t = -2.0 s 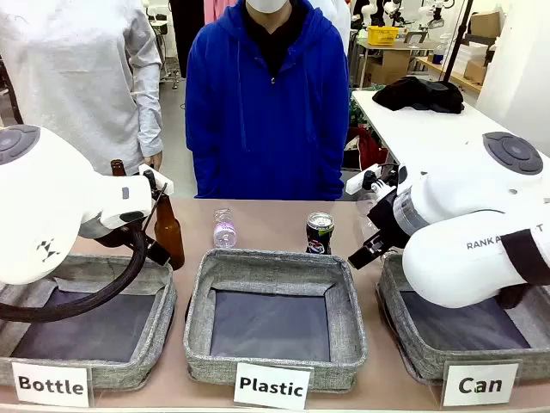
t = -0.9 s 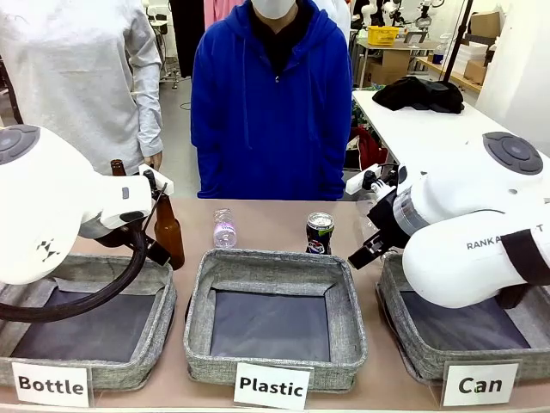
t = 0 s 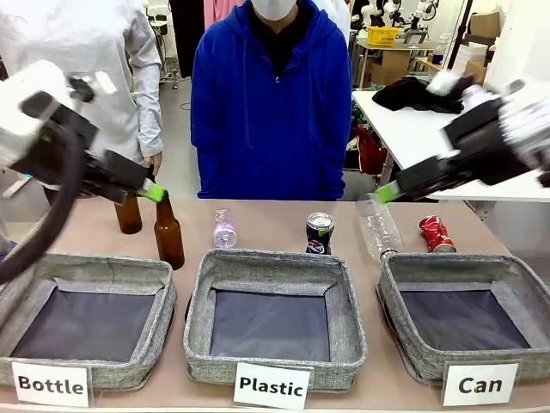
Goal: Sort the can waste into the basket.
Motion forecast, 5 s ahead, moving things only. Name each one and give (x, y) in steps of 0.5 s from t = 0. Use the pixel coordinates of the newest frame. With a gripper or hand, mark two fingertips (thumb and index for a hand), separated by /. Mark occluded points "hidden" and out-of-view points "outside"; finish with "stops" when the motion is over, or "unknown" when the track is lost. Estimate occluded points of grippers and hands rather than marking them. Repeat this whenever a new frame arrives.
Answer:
brown glass bottle: (168, 234) (168, 234) (168, 234) (168, 234) (168, 234) (163, 223) (158, 213) (142, 207) (126, 254) (110, 300) (89, 324)
hand on the left: outside outside outside outside (201, 176)/(194, 170) (189, 191)/(175, 175) (177, 206)/(155, 180) (158, 215)/(134, 183) (142, 246)/(125, 239) (126, 278)/(115, 294) (181, 200)/(174, 207)
robot's left gripper: (157, 197)/(125, 199) outside outside outside outside outside outside outside outside outside outside
robot's right gripper: (417, 192)/(387, 191) outside outside outside outside outside outside/(495, 182) (541, 188)/(486, 179) (519, 198)/(470, 189) (491, 209)/(447, 202) (461, 224)/(424, 214)

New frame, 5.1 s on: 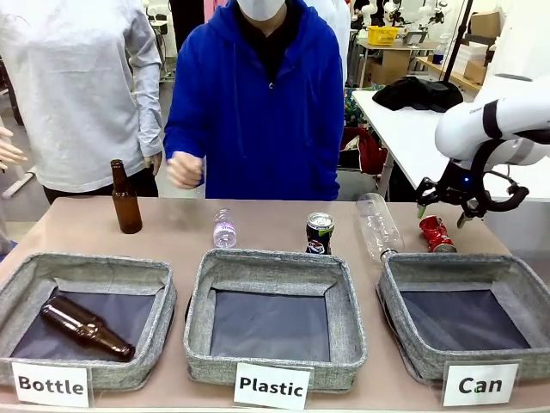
brown glass bottle: (84, 327) (63, 343) (58, 346) stops
small plastic bottle with pink label: (224, 231) (224, 231) (224, 231) (224, 231) (224, 231) (224, 231) (224, 231) (226, 225) (231, 237) (236, 276) (239, 302)
crushed red can: (437, 237) (437, 237) (438, 237) (438, 237) (444, 234) (458, 216) (482, 197) (505, 218) (512, 246) (506, 262) (495, 296)
hand on the left: (196, 179)/(189, 182) outside outside outside outside outside (230, 200)/(224, 205) (234, 218)/(222, 221) (237, 224)/(220, 231) (239, 241)/(221, 253) (237, 225)/(227, 235)
robot's right gripper: (457, 226)/(421, 216) (454, 233)/(418, 224) (457, 240)/(421, 235) (441, 242)/(433, 241) (437, 243)/(436, 243) (438, 239)/(438, 239) (466, 202)/(466, 202) (486, 247)/(486, 247) (501, 268)/(508, 280) (501, 264)/(513, 282) (501, 257)/(518, 283)

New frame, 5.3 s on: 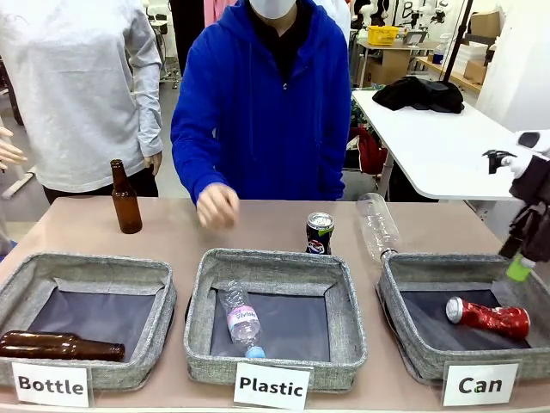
large clear plastic bottle: (379, 227) (379, 227) (379, 227) (379, 227) (379, 227) (379, 227) (359, 222) (339, 217) (319, 212) (288, 278) (274, 305)
hand on the right: outside outside outside outside outside (319, 175)/(321, 184) (316, 185)/(326, 197) (314, 196)/(331, 209) (311, 206)/(336, 222) (288, 261)/(296, 283) (285, 201)/(286, 217)
robot's right gripper: (506, 257)/(513, 275) (527, 234)/(513, 208) (526, 190)/(531, 134) (522, 195)/(524, 139) (524, 195)/(526, 140) (525, 196)/(526, 141) (502, 194)/(490, 167) outside outside outside (476, 171)/(486, 150)

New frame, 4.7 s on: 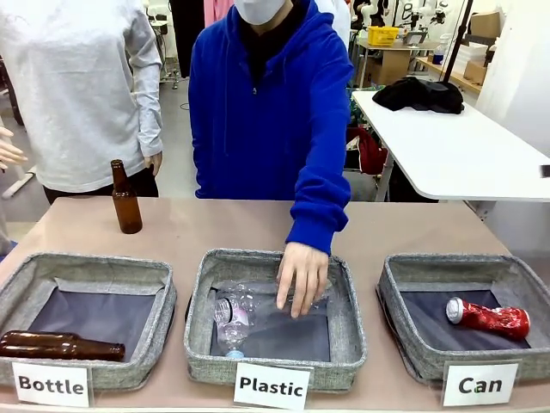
brown glass bottle: (125, 200) (125, 200) (125, 200) (125, 200) (125, 200) (125, 200) (125, 200) (123, 200) (121, 199) (114, 201) (97, 215)
hand on the left: outside outside outside outside outside outside (187, 183)/(179, 184) (170, 193)/(157, 190) (148, 204)/(129, 197) (126, 210)/(101, 207) (105, 194)/(81, 224)
hand on the right: (278, 282)/(280, 308) (290, 146)/(290, 156) outside outside outside outside outside outside outside outside outside
robot's right gripper: (546, 172)/outside (458, 174)/(465, 153) outside (473, 186)/(476, 182) (406, 232)/(407, 240) (388, 242)/(389, 251) (384, 235)/(398, 254) (364, 217)/(377, 240) (345, 217)/(354, 238) (327, 222)/(338, 241) (313, 227)/(328, 246)

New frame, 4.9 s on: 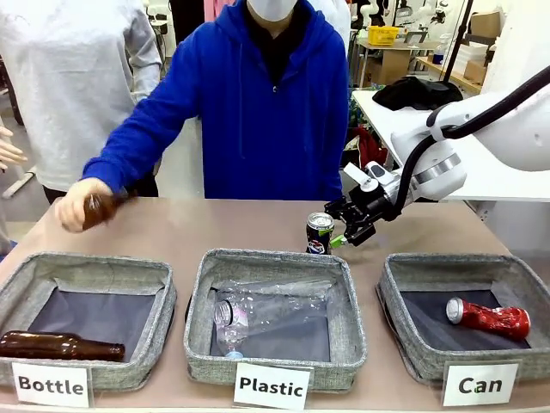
brown glass bottle: (97, 209) (96, 238) (95, 266) (94, 295) (90, 316) (87, 321) stops
black Pepsi can: (319, 238) (320, 239) (322, 240) (323, 240) (324, 241) (325, 241) (324, 242) (325, 242) (324, 242) (325, 235) (327, 227)
robot's right gripper: (315, 227)/(330, 245) (308, 229)/(326, 247) (306, 231)/(326, 249) (310, 234)/(331, 251) (313, 232)/(337, 248) (309, 228)/(332, 245) (308, 231)/(332, 247) (312, 235)/(340, 250) (315, 243)/(324, 247) (318, 244)/(322, 246) (317, 237)/(328, 243)

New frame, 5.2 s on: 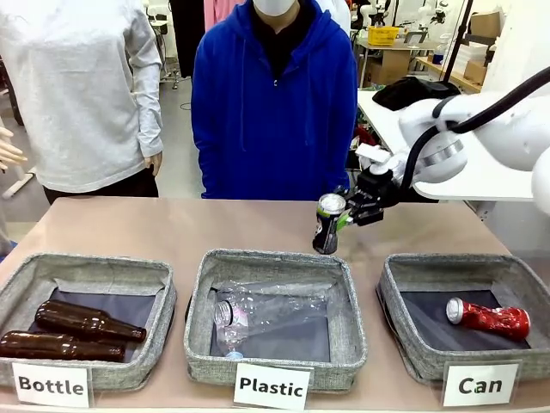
black Pepsi can: (328, 224) (360, 225) (392, 226) (425, 227) (440, 279) (455, 331) stops
robot's right gripper: (324, 222)/(334, 228) (368, 192)/(379, 200) (403, 212)/(416, 220) (423, 222)/(437, 229) (464, 253)/(475, 259) (471, 262)/(491, 271) (460, 243)/(483, 252) (460, 241)/(468, 222) (455, 231)/(471, 196) stops

